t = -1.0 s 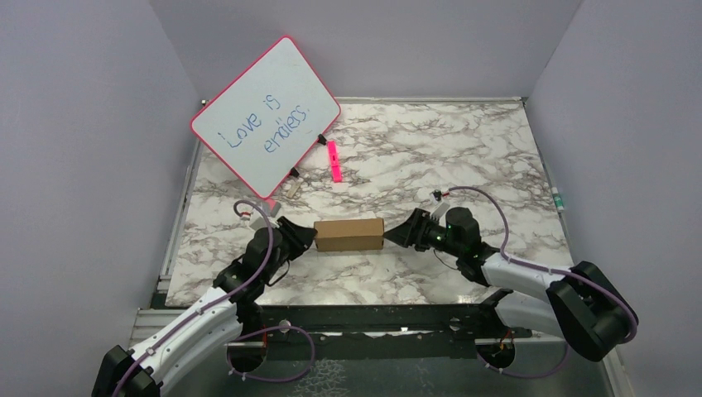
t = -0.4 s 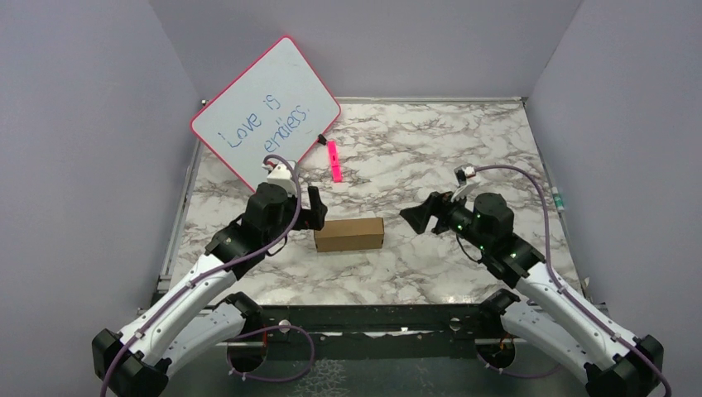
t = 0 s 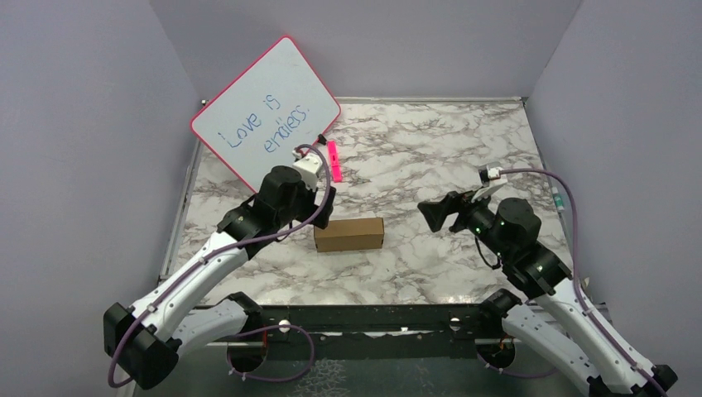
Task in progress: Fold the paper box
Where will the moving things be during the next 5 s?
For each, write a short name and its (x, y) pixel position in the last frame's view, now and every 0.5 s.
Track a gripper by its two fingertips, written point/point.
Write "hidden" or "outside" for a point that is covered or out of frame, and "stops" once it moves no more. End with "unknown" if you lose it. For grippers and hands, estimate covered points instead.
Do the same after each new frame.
brown cardboard box: (349, 235) (349, 235) (349, 235) (352, 225) (368, 210) stops
robot's left gripper: (301, 194)/(331, 208) (332, 203)/(351, 228) (349, 216)/(361, 243) (355, 219)/(361, 235) (371, 198)/(373, 213) (381, 202)/(381, 229) (388, 192)/(394, 222) (323, 145)/(353, 161) (256, 154)/(291, 150) (218, 186)/(255, 180) (211, 194)/(246, 185)
robot's right gripper: (421, 202)/(448, 195) (451, 204)/(483, 197) (454, 207)/(487, 199) (454, 207)/(487, 199) (455, 207)/(488, 199) (458, 207)/(491, 199) (461, 206)/(494, 200) (465, 206)/(499, 203) (473, 206)/(507, 203) stops

